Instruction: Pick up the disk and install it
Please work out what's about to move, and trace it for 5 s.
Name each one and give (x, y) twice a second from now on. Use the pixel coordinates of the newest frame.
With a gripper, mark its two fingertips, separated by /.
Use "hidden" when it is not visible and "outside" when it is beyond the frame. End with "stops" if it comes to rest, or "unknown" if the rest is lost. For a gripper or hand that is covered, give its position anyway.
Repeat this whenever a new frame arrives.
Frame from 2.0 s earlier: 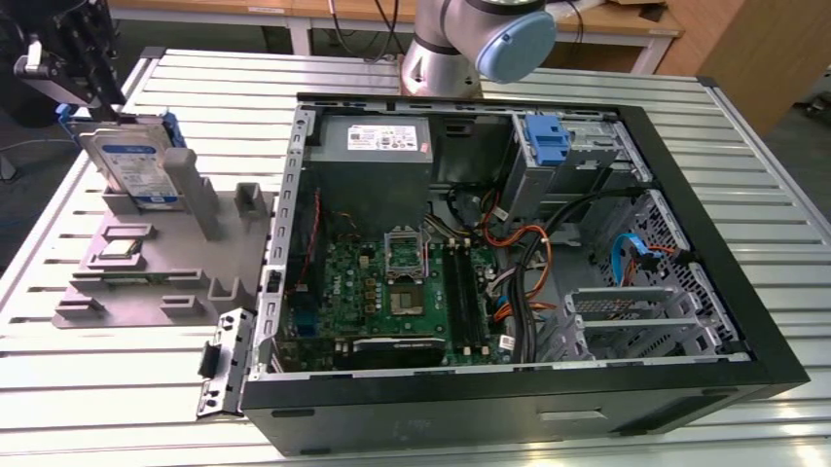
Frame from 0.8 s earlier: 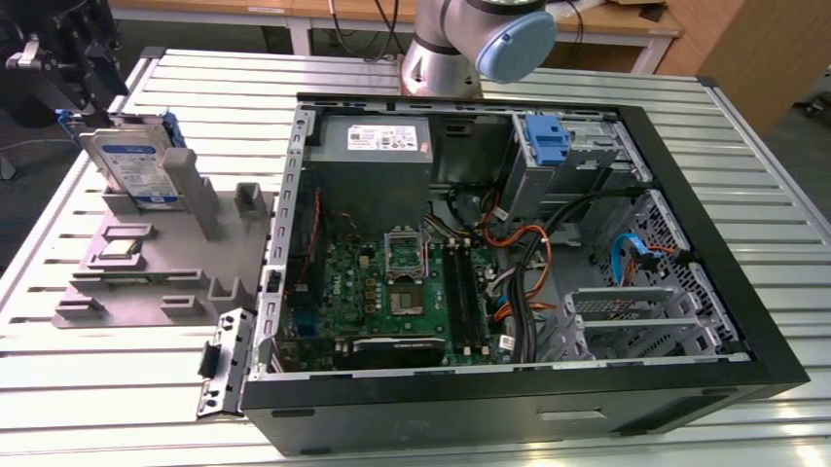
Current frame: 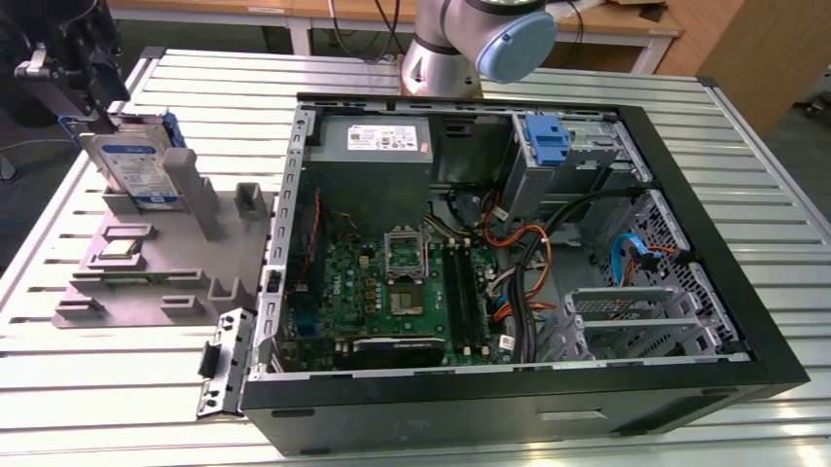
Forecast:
gripper: (120, 101)/(106, 132) (121, 104)/(108, 135) (122, 108)/(110, 138) (124, 112)/(112, 142) (125, 115)/(114, 145) stops

